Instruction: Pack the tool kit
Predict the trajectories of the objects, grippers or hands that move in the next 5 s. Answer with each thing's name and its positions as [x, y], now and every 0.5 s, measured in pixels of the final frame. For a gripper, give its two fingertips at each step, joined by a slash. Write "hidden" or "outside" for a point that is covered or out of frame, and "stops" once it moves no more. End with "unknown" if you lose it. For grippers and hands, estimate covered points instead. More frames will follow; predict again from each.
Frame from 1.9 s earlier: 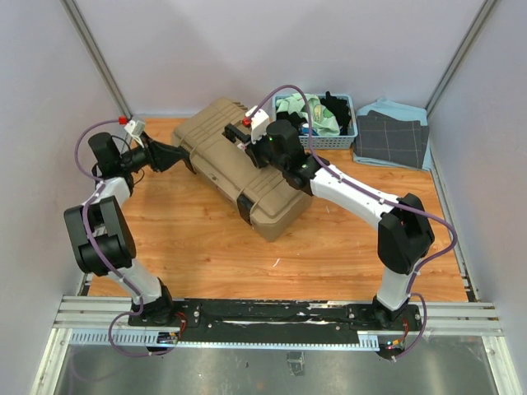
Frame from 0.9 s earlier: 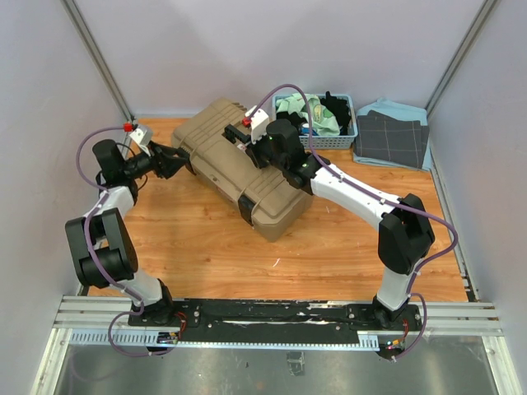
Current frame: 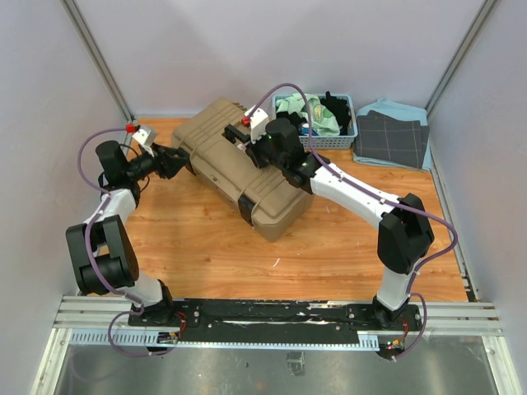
robot's left gripper: [180, 153]/[189, 160] [177, 157]/[187, 164] [173, 161]/[182, 167] [171, 154]/[179, 158] [181, 154]/[182, 154] [159, 177]/[168, 182] [163, 191]/[178, 199] [164, 183]/[181, 193] [152, 166]/[169, 176] [156, 172]/[171, 183] [163, 169]/[176, 182]
robot's right gripper: [246, 152]/[250, 148] [245, 152]/[249, 148] [243, 153]/[247, 149] [243, 154]/[247, 149] [241, 154]/[245, 150] [241, 154]/[245, 150] [241, 154]/[245, 150] [239, 153]/[243, 149] [236, 152]/[241, 148] stops

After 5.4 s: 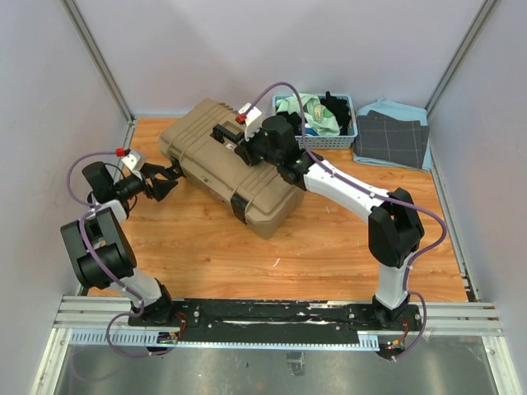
tan hard tool case: [233, 166] [233, 166] [233, 165] [234, 164] [239, 163] [244, 163] [247, 162] [251, 161] [252, 161] [252, 162] [253, 169]
robot's left gripper: [164, 168]/[177, 181] [167, 170]/[175, 178] [164, 159]/[173, 166] [168, 147]/[177, 154] [177, 143]/[186, 151] [181, 141]/[189, 147] [186, 138]/[194, 145] [191, 131]/[197, 134] [215, 133]/[216, 135] [177, 120]/[182, 120] [166, 142]/[173, 144]
robot's right gripper: [236, 150]/[240, 146] [235, 150]/[240, 146] [234, 148]/[239, 145] [234, 148]/[239, 144] [241, 147]/[245, 144] [244, 147]/[249, 144] [247, 146]/[252, 143] [252, 144]/[257, 141] [252, 144]/[257, 141] [252, 144]/[257, 141] [254, 149]/[259, 146]

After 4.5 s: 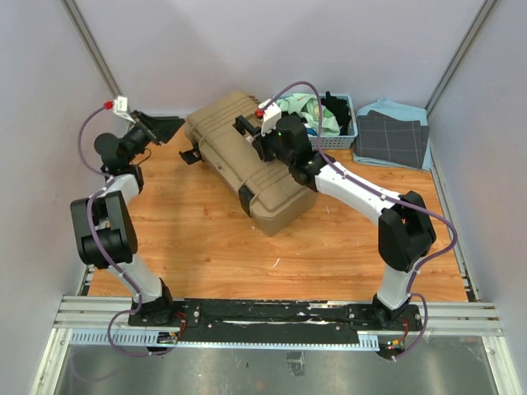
tan hard tool case: [252, 161] [253, 169] [255, 175] stops
robot's left gripper: [180, 118]/[184, 119] [168, 142]/[174, 144] [166, 151]/[174, 158] [168, 155]/[180, 166] [163, 159]/[179, 171] [169, 177]/[185, 191] [187, 175]/[193, 193] [196, 181]/[199, 201] [198, 178]/[201, 195] [199, 173]/[202, 190] [200, 175]/[203, 190]
robot's right gripper: [252, 144]/[257, 141] [254, 149]/[258, 145] [259, 161]/[263, 157] [259, 162]/[264, 158] stops

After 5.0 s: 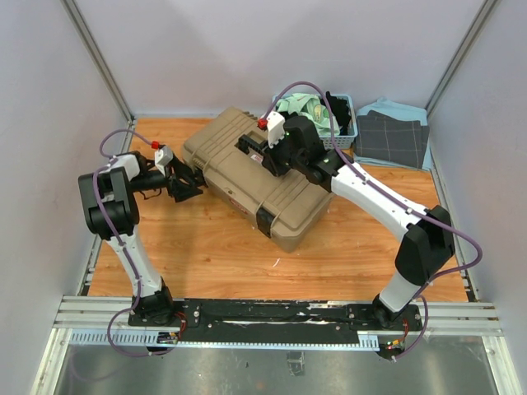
tan hard tool case: [258, 177] [260, 178] [261, 178] [254, 168] [250, 163] [246, 160] stops
robot's left gripper: [201, 175]/[203, 190] [202, 177]/[204, 191] [202, 175]/[203, 187] [192, 163]/[195, 176] [184, 154]/[191, 164] [182, 149]/[191, 156] [181, 146]/[190, 153] [178, 135]/[187, 142] [179, 136]/[187, 143] stops
robot's right gripper: [262, 165]/[267, 161] [265, 166]/[269, 162] [265, 166]/[269, 163] [254, 156]/[259, 152] [246, 148]/[250, 145] [243, 146]/[247, 144] stops

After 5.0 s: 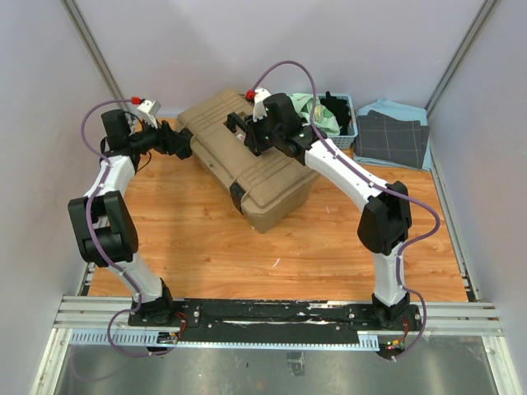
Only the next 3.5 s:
robot's left gripper: [183, 137]/[191, 142] [182, 138]/[191, 143] [182, 139]/[191, 145] [183, 143]/[191, 149] [202, 175]/[202, 175] [198, 175]/[198, 175] [170, 147]/[171, 147] [172, 152]/[192, 159]
robot's right gripper: [244, 144]/[249, 141] [244, 144]/[249, 141] [244, 144]/[249, 141] [245, 144]/[249, 141] [245, 144]/[250, 141] [245, 144]/[250, 141] [245, 143]/[250, 141] [239, 146]/[264, 133]

